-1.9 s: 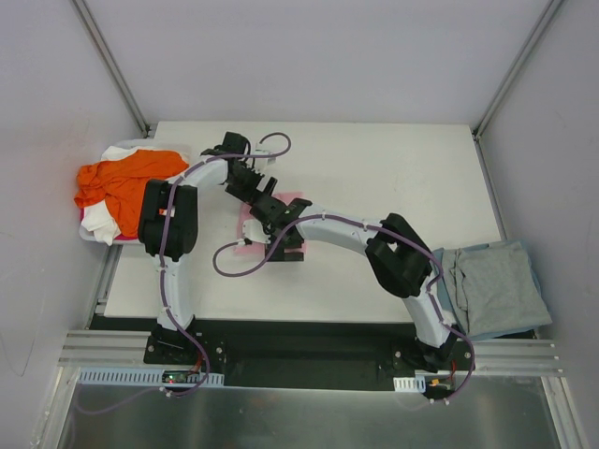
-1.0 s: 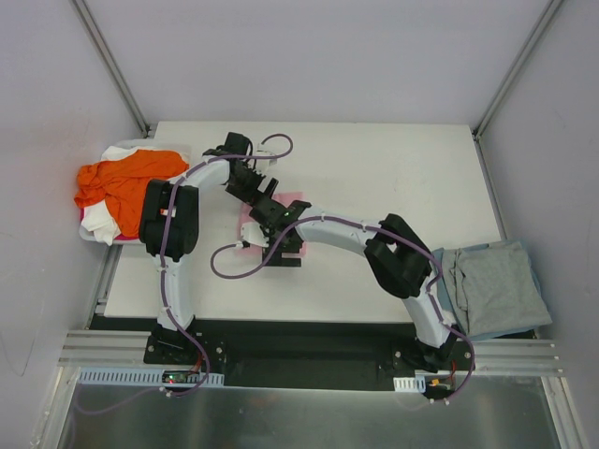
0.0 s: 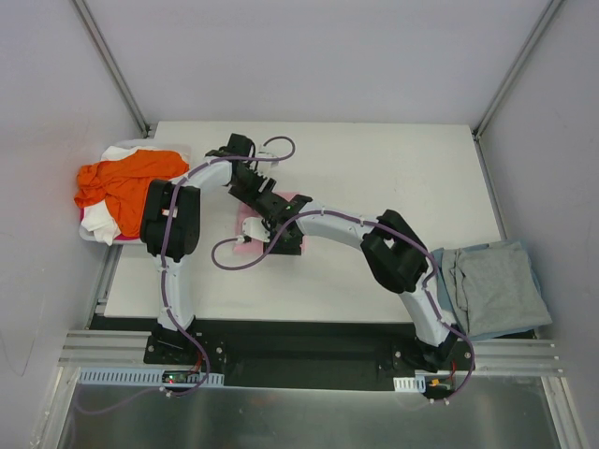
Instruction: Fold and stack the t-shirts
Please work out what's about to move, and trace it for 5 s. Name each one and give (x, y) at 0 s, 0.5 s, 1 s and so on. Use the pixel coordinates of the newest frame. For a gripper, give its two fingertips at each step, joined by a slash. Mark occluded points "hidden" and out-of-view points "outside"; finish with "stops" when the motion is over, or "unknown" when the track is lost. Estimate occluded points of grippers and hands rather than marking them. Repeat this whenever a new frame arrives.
folded pink t-shirt: (271, 224) (271, 224) (278, 224) (287, 216) (295, 216) (307, 217) (320, 218) (344, 216) (366, 224) (381, 227) (361, 213)
robot's left gripper: (249, 202)/(264, 212) (258, 209)/(259, 210) (263, 211)/(265, 212) (271, 200)/(273, 201) (281, 198)/(282, 199) (290, 200)/(291, 201) (302, 199)/(304, 201) (325, 198)/(326, 199) (352, 209)/(353, 211) (363, 208)/(364, 210) (349, 209)/(350, 211)
robot's right gripper: (293, 252)/(293, 236) (294, 242)/(294, 242) (304, 237)/(304, 237) (314, 232)/(314, 232) (325, 234)/(325, 234) (334, 237)/(334, 237) (348, 237)/(348, 237) (374, 233)/(374, 233) (400, 244)/(400, 244) (416, 243)/(416, 243) (403, 239)/(403, 239)

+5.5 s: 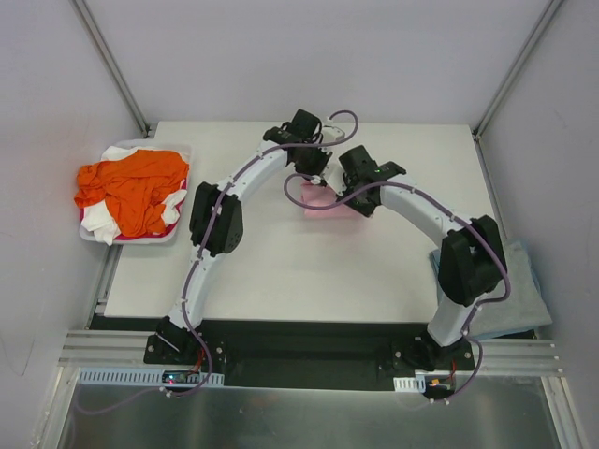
folded pink t-shirt: (334, 195) (317, 193) (312, 194) (306, 196) (306, 196) (308, 198) stops
folded grey t-shirt: (494, 288) (494, 288) (494, 288) (494, 288) (494, 288) (494, 288) (494, 288) (494, 288) (494, 288) (491, 286) (463, 263)
folded blue t-shirt: (490, 291) (490, 291) (490, 291) (490, 291) (490, 291) (490, 291) (490, 291) (490, 291) (490, 291) (487, 289) (459, 268)
robot's left gripper: (314, 181)/(315, 182) (289, 177)/(290, 178) (281, 176)/(285, 179) (256, 161)/(276, 172) (265, 157)/(286, 170) (310, 169)/(329, 193) (300, 187)/(317, 210) stops
robot's right gripper: (365, 210)/(365, 210) (338, 208)/(338, 208) (332, 211)/(333, 208) (336, 231)/(348, 206) (345, 225)/(358, 199) (405, 242)/(423, 215) (459, 266)/(486, 243) (479, 295)/(509, 277) (480, 300)/(510, 290) (477, 295)/(505, 291) (450, 276)/(474, 268)

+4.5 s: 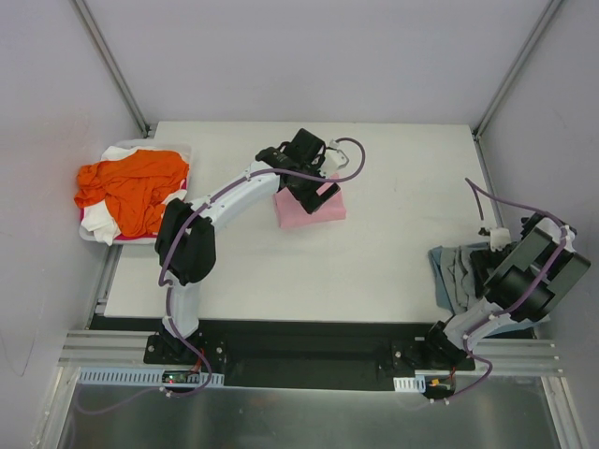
folded grey t-shirt: (490, 285) (460, 261) (430, 237) (407, 215) (398, 200) (394, 198) (387, 198) stops
folded blue t-shirt: (487, 289) (457, 266) (427, 243) (405, 220) (396, 205) (392, 203) (387, 203) stops
robot's left gripper: (300, 186)/(317, 208) (298, 190)/(315, 212) (292, 192)/(309, 214) (288, 188)/(306, 209) (286, 187)/(304, 208) (286, 187)/(304, 209) (285, 190)/(303, 212) (273, 176)/(294, 195) (236, 165)/(260, 178) (241, 162)/(264, 174) (264, 167)/(285, 176)
robot's right gripper: (477, 294)/(504, 290) (447, 274)/(471, 266) (414, 250)/(438, 242) (390, 218)/(417, 217) (385, 203)/(412, 207) (377, 202)/(404, 208) (371, 203)/(399, 206) (363, 188)/(391, 179) (339, 221)/(357, 197) (333, 229)/(345, 202) (335, 231)/(343, 204)

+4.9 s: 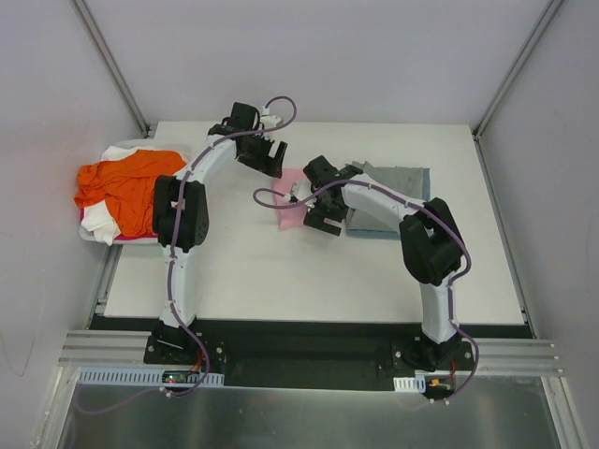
robot's left gripper: (259, 166)/(281, 175) (273, 177)/(294, 186) (269, 177)/(291, 187) (269, 179)/(290, 188) (273, 188)/(294, 196) (274, 189)/(294, 196) (275, 191)/(297, 201) (277, 193)/(296, 201) (285, 200)/(290, 203) (287, 201)/(288, 202) (284, 200)/(285, 201)
robot's right gripper: (335, 231)/(344, 204) (334, 229)/(340, 201) (334, 229)/(339, 202) (336, 229)/(341, 202) (337, 228)/(341, 201) (336, 228)/(339, 200) (336, 229)/(340, 201) (337, 226)/(340, 206) (338, 217)/(338, 215) (338, 217)/(338, 217) (337, 210)/(337, 210)

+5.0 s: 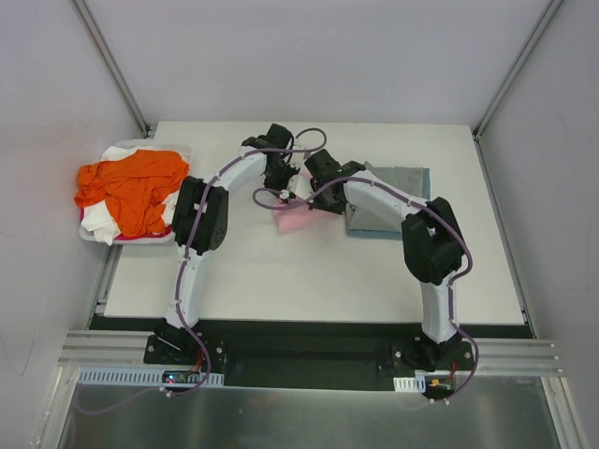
folded pink t-shirt: (305, 200) (307, 184) (312, 173) (320, 163) (349, 171) (367, 174) (377, 185) (380, 184) (384, 175) (386, 173) (394, 160)
robot's left gripper: (284, 200)/(285, 201) (284, 177)/(286, 178) (287, 170)/(288, 171) (295, 156)/(297, 157) (321, 169)/(323, 170) (337, 166)/(339, 167) (352, 180)/(353, 181) (356, 177)/(358, 178) (360, 168)/(361, 169) (360, 165)/(361, 166) (366, 154)/(367, 155)
robot's right gripper: (337, 208)/(337, 208) (341, 200)/(341, 200) (346, 194)/(346, 194) (359, 179)/(359, 179) (390, 190)/(390, 190) (411, 193)/(411, 193) (419, 207)/(419, 207) (420, 209)/(420, 209) (425, 197)/(425, 197) (426, 196)/(426, 196) (437, 179)/(437, 179)

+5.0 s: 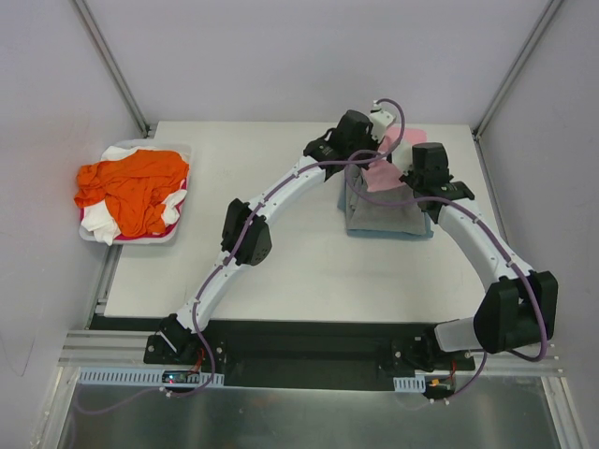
folded pink t-shirt: (395, 159) (394, 163) (395, 159) (397, 156) (390, 177) (384, 182) (379, 188) (376, 188) (374, 188) stops
robot's left gripper: (367, 154)/(368, 155) (367, 155)/(368, 156) (368, 155)/(369, 156) (369, 151)/(370, 152) (362, 172)/(363, 173) (357, 177)/(358, 178) (343, 173)/(356, 186) (328, 163)/(349, 183) (333, 147)/(356, 167) (308, 146)/(332, 166) (284, 150)/(310, 168)
robot's right gripper: (438, 179)/(438, 179) (435, 185)/(435, 185) (438, 177)/(438, 177) (440, 175)/(440, 175) (432, 193)/(432, 193) (428, 201)/(428, 201) (426, 212)/(431, 208) (422, 221)/(436, 207) (417, 217)/(432, 201) (409, 209)/(425, 190) (407, 214)/(420, 196)

